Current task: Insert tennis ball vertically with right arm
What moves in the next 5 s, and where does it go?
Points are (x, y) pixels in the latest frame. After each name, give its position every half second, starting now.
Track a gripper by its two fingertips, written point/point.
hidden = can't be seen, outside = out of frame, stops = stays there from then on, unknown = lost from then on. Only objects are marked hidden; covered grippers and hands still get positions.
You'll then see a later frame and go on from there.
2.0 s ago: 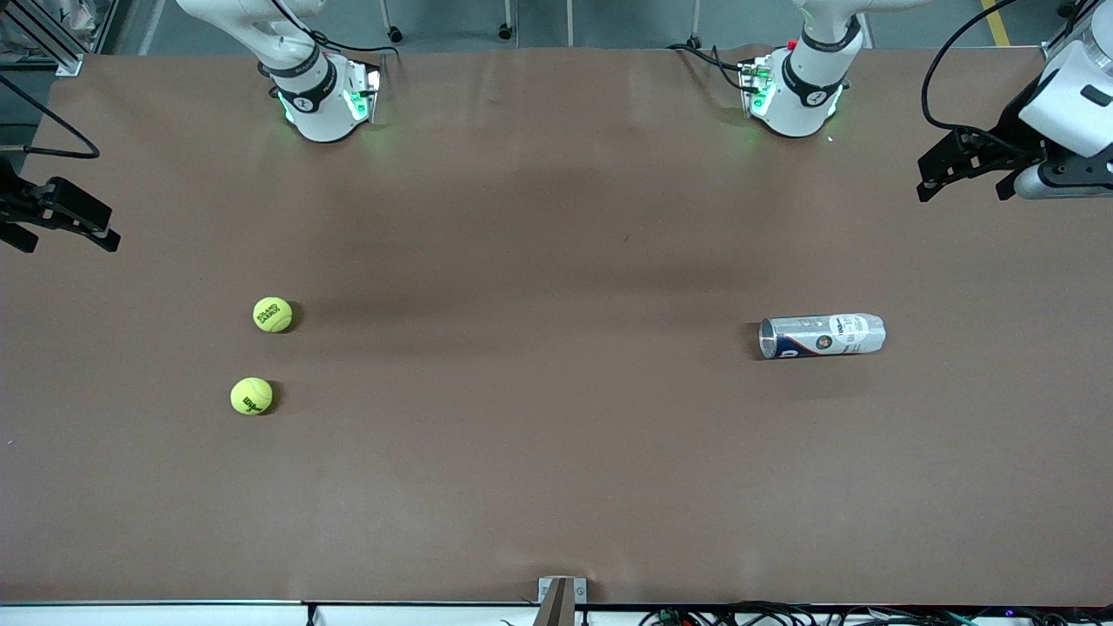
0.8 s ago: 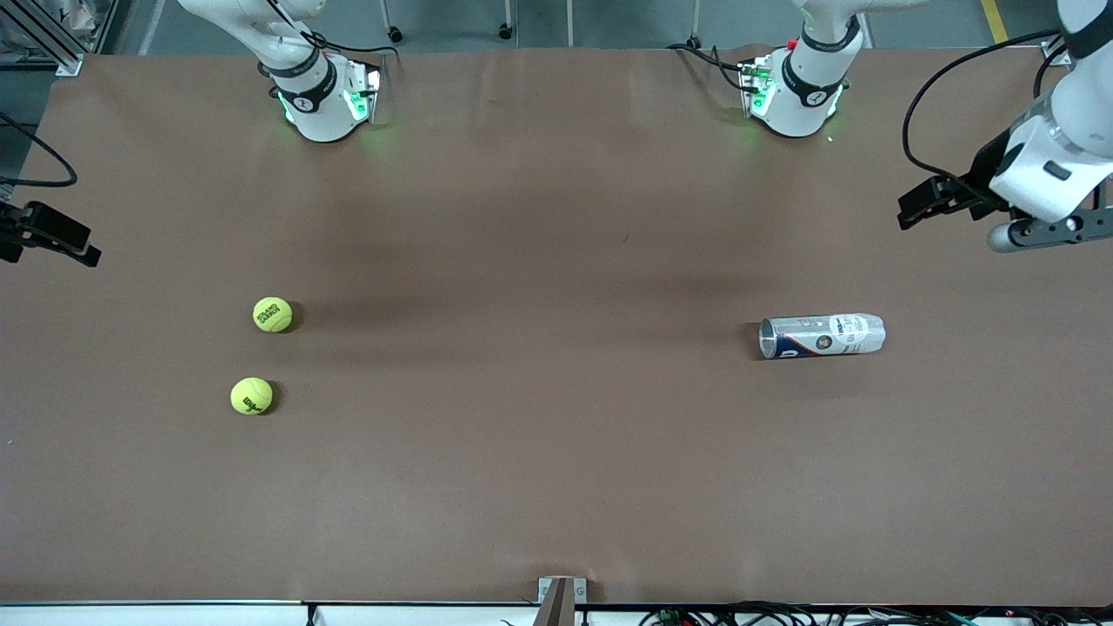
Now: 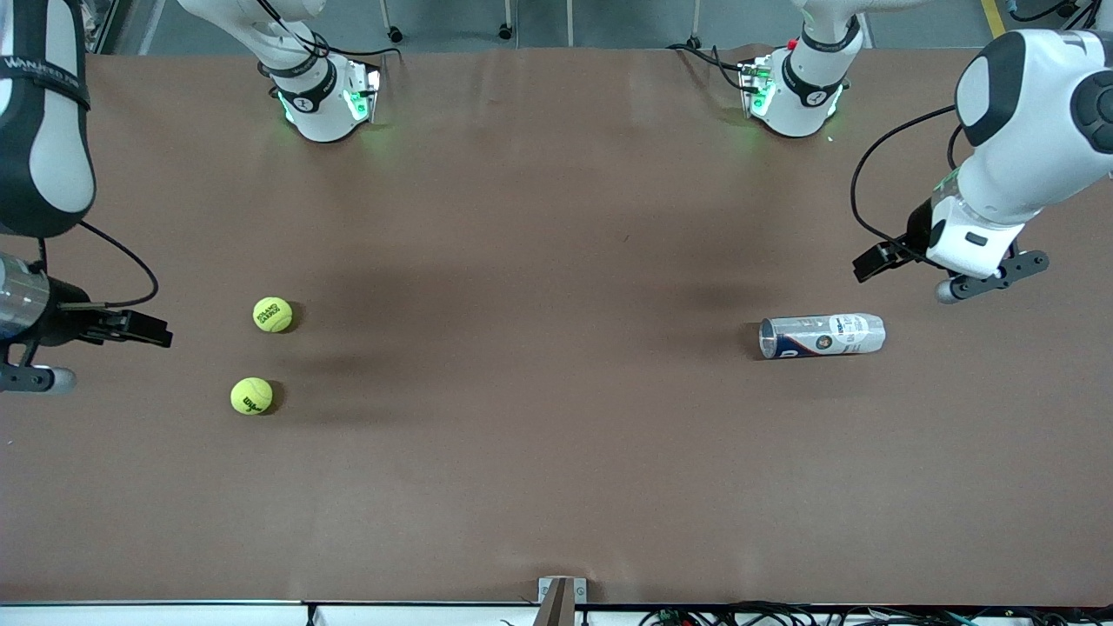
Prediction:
robot's left gripper: (859, 277)/(911, 259) (866, 278)/(922, 266) (873, 284)/(929, 274) (862, 293)/(914, 280) (853, 337)/(884, 299) (835, 365)/(847, 319) (825, 365)/(830, 319) (810, 360)/(813, 315) (817, 358)/(819, 315) (819, 354)/(820, 319) (808, 364)/(808, 331)
robot's right gripper: (105, 338)/(167, 340) (142, 350)/(199, 352) (172, 370)/(224, 372) (193, 382)/(243, 384) (209, 387)/(257, 390) (219, 390)/(265, 392) (224, 391)/(269, 394) (228, 392)/(267, 394) (233, 393)/(264, 395) (232, 392)/(264, 394) (233, 383)/(269, 382)

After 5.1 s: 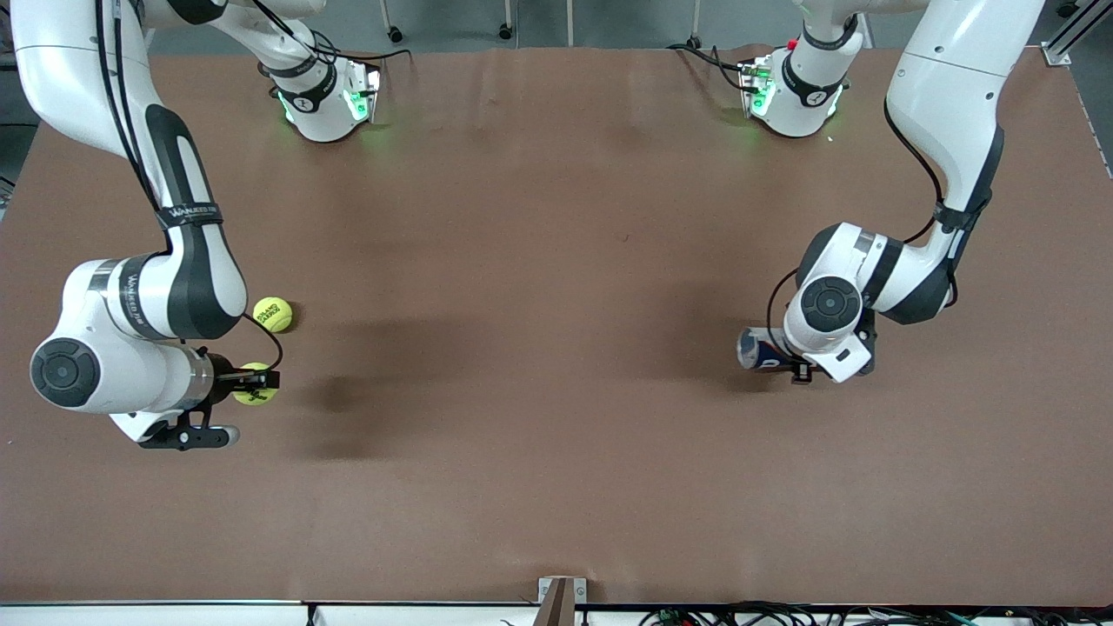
yellow tennis ball: (256, 384) (279, 358) (330, 312) (392, 296) (402, 297) (441, 300) (473, 312) (491, 320) (494, 318) (487, 306) (491, 298)
clear tennis ball can with white and blue label: (798, 348) (724, 359) (658, 367) (618, 368) (582, 362) (547, 347) (536, 340) (528, 331) (522, 325) (520, 322) (527, 329)
robot's left gripper: (795, 367)/(796, 334) (723, 377)/(725, 341) (653, 392)/(657, 356) (616, 394)/(620, 358) (579, 383)/(584, 351) (545, 368)/(550, 339) (530, 363)/(536, 336) (510, 353)/(517, 326) (500, 342)/(508, 315) (502, 338)/(511, 311) (511, 347)/(519, 319)
robot's right gripper: (237, 382)/(273, 381) (250, 364)/(287, 363) (309, 302)/(349, 304) (378, 291)/(416, 297) (386, 290)/(423, 297) (426, 290)/(462, 298) (460, 302)/(495, 313) (477, 310)/(511, 321) (480, 309)/(514, 319) (474, 296)/(508, 307) (478, 285)/(513, 295)

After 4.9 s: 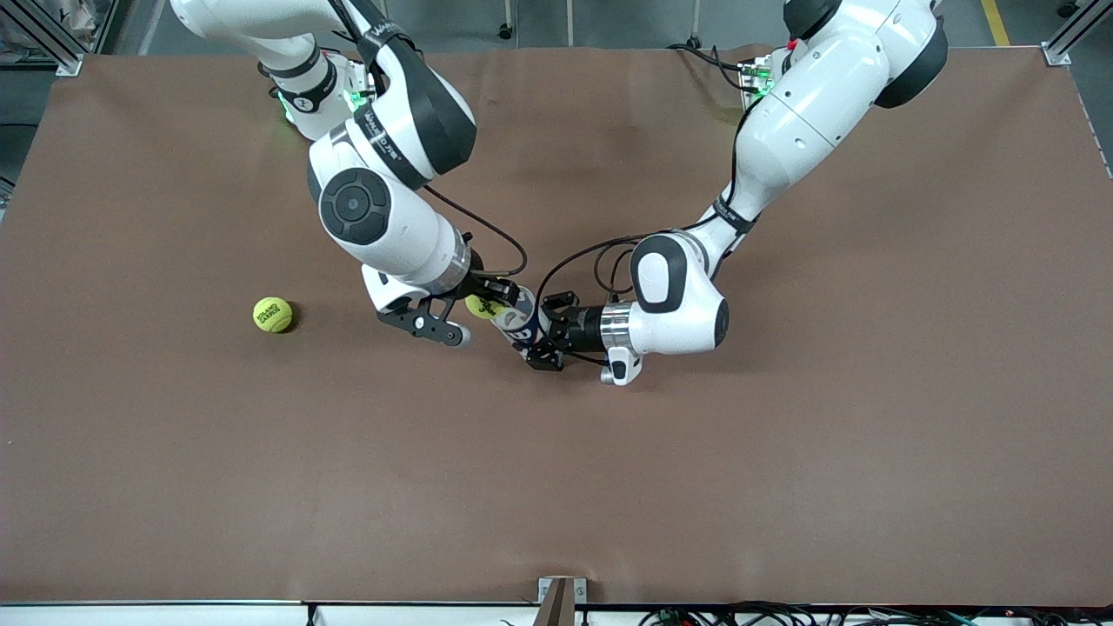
yellow tennis ball: (487, 301) (506, 287) (501, 294) (503, 304) (509, 313) (511, 317) (511, 319) (511, 320) (509, 313) (513, 301) (529, 289)
clear tennis ball can with white and blue label: (527, 329) (527, 329) (523, 327) (522, 325) (521, 325) (520, 324) (520, 323) (520, 323) (518, 317) (521, 304) (535, 293)
robot's left gripper: (512, 347)/(520, 319) (509, 348)/(516, 317) (506, 345)/(514, 315) (506, 345)/(514, 314) (506, 345)/(514, 314) (506, 347)/(514, 312) (506, 347)/(514, 312) (505, 347)/(513, 313) (503, 342)/(511, 308) (503, 322)/(513, 290) (516, 312)/(528, 281)
robot's right gripper: (473, 288)/(508, 299) (490, 277)/(525, 286) (487, 283)/(522, 293) (483, 284)/(521, 295) (473, 284)/(524, 298) (369, 301)/(424, 312) (201, 312)/(251, 312) (206, 296)/(252, 295) (224, 307)/(268, 306) (238, 316)/(280, 315) (244, 314)/(286, 313)

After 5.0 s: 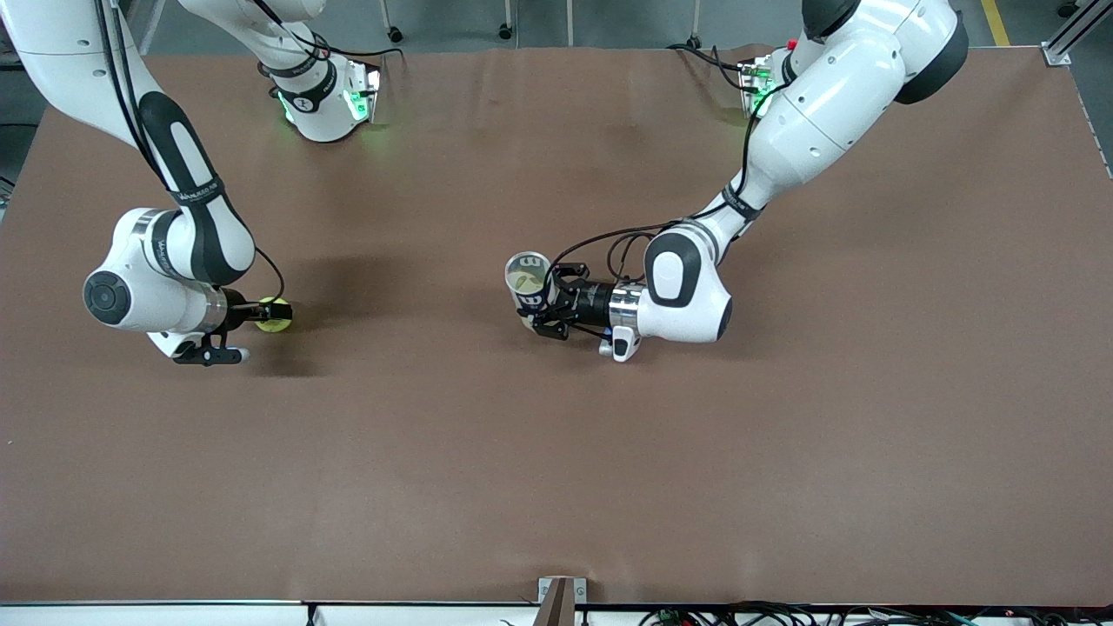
yellow tennis ball: (530, 289) (541, 284) (547, 287) (554, 291) (560, 296) (562, 297) hidden hidden hidden hidden hidden
yellow tennis ball: (273, 315) (271, 315) (270, 311) (336, 292) (407, 272) (465, 270) (527, 277) (551, 282) (556, 286) stops
clear tennis ball can with white and blue label: (536, 292) (545, 287) (549, 290) (555, 295) stops
robot's left gripper: (517, 311)/(529, 280) (526, 306)/(538, 275) (533, 308)/(544, 277) (542, 316)/(552, 284) stops
robot's right gripper: (245, 314)/(286, 313) (256, 316)/(285, 316) (257, 314)/(286, 312) (255, 286)/(293, 286) (391, 265)/(429, 272) (455, 269)/(491, 282) (518, 276)/(550, 291) (542, 272)/(574, 286) (542, 271)/(577, 287) (523, 255)/(571, 277) (390, 210)/(445, 233)

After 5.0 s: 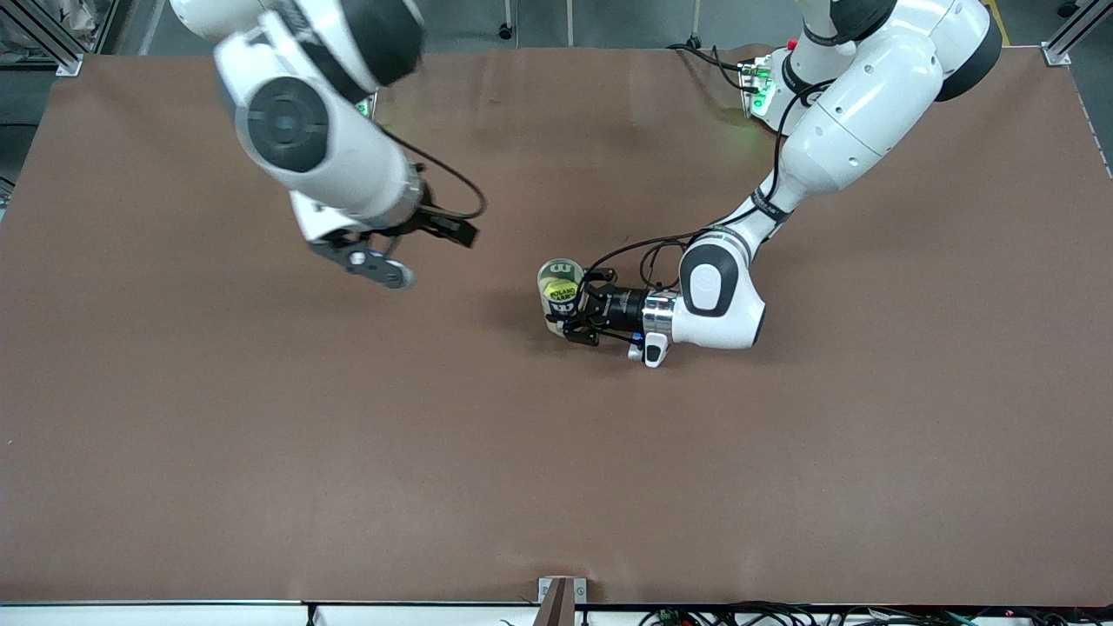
robot's left gripper: (546, 317)/(556, 285) (546, 316)/(556, 284) (548, 322)/(561, 280) (557, 328)/(570, 286) (565, 333)/(577, 291) (579, 339)/(591, 296) (603, 338)/(623, 299) (675, 370)/(707, 336) (784, 380)/(832, 356) (902, 352)/(963, 347) (952, 291)/(1023, 292)
robot's right gripper: (404, 212)/(459, 236) (254, 202)/(314, 220) (151, 208)/(212, 217) (82, 226)/(145, 232) (33, 236)/(106, 240) (5, 239)/(84, 243) stops

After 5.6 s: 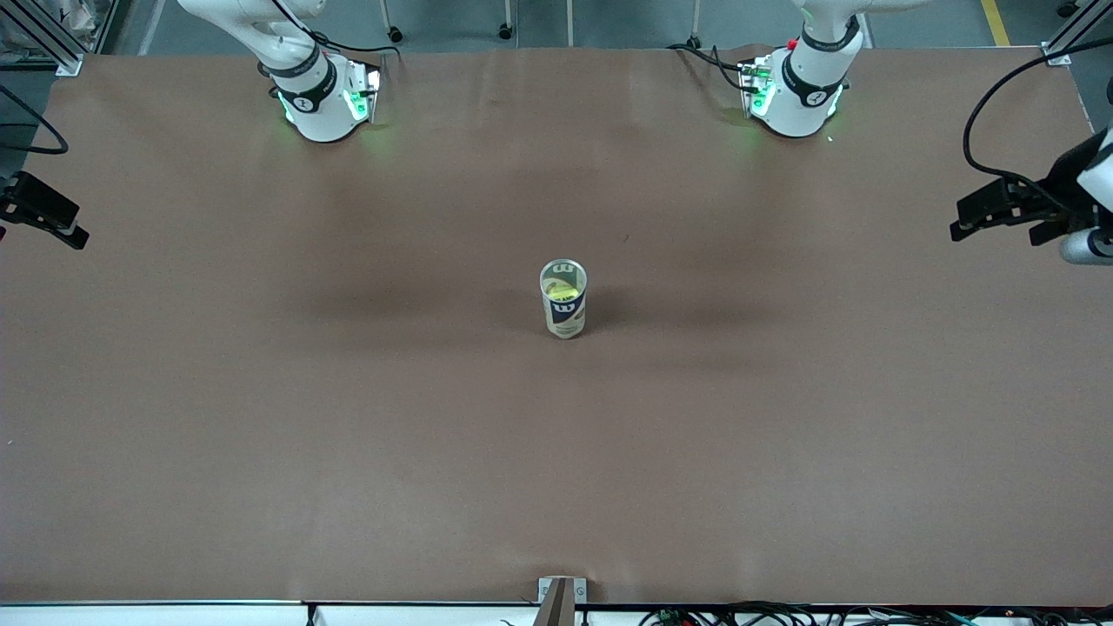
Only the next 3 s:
robot's left gripper: (954, 235)/(1027, 239) (940, 185)/(1014, 190) (934, 182)/(1008, 187) (932, 179)/(1009, 181) stops

